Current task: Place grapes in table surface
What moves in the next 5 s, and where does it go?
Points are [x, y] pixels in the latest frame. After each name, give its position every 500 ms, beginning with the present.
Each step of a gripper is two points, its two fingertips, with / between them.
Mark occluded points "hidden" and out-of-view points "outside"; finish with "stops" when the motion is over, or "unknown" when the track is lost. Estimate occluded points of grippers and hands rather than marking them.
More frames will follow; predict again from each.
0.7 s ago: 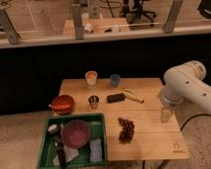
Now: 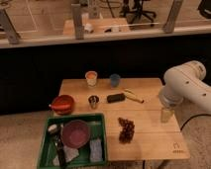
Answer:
robot's right gripper: [163, 122]/[157, 98] [163, 122]/[157, 98] [163, 122]/[157, 98] [163, 122]/[157, 98] [153, 133]/[145, 110] [144, 146]/[135, 122] [144, 146]/[134, 122] [144, 145]/[134, 122] [137, 136]/[120, 118] [136, 130]/[120, 114] [140, 132]/[123, 117]

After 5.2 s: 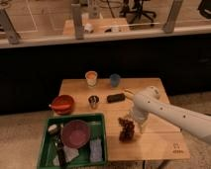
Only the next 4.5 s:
bunch of dark red grapes: [127, 131] [127, 131] [127, 130] [129, 126] [132, 122] [133, 119] [132, 119] stops
robot's right gripper: [141, 133]/[123, 118] [139, 135]/[120, 121] [136, 137]/[118, 126] [128, 133]/[121, 128] [129, 123]/[128, 122] [139, 118]/[138, 116] [138, 115]/[137, 113] [133, 119]/[132, 118] [135, 126]/[129, 115] [141, 129]/[130, 109]

